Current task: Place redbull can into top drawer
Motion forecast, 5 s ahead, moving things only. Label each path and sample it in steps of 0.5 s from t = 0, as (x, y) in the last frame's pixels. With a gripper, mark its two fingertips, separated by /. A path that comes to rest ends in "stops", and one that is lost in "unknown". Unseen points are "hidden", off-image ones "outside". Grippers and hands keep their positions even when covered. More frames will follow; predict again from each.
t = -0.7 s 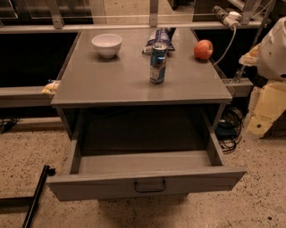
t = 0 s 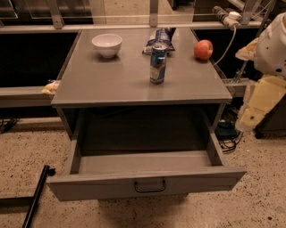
blue and silver Red Bull can: (158, 63) (158, 63) (158, 63) (158, 63) (158, 63) (158, 63) (158, 63) (161, 63) (168, 64) (179, 67) (200, 78)
robot gripper: (241, 128)/(236, 55) (221, 108)/(221, 46) (201, 88)/(206, 37) (187, 79)/(192, 33) (176, 73)/(181, 32) (167, 72)/(172, 37) (159, 72)/(162, 41) (155, 71)/(158, 45) (161, 68)/(166, 46) (171, 69)/(176, 49) (191, 82)/(195, 60)

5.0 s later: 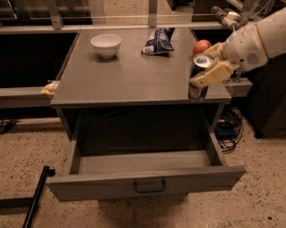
blue and silver Red Bull can: (200, 78) (210, 101) (212, 116) (202, 128) (194, 138) (187, 146) (182, 151) (179, 153) (177, 155) stops
robot gripper: (191, 82)/(195, 60) (202, 105)/(203, 83) (205, 120)/(203, 102) (197, 133)/(195, 115) (189, 143)/(187, 126) (183, 151)/(180, 135) (179, 155)/(176, 139) (176, 157)/(172, 142) (175, 159)/(170, 144) stops

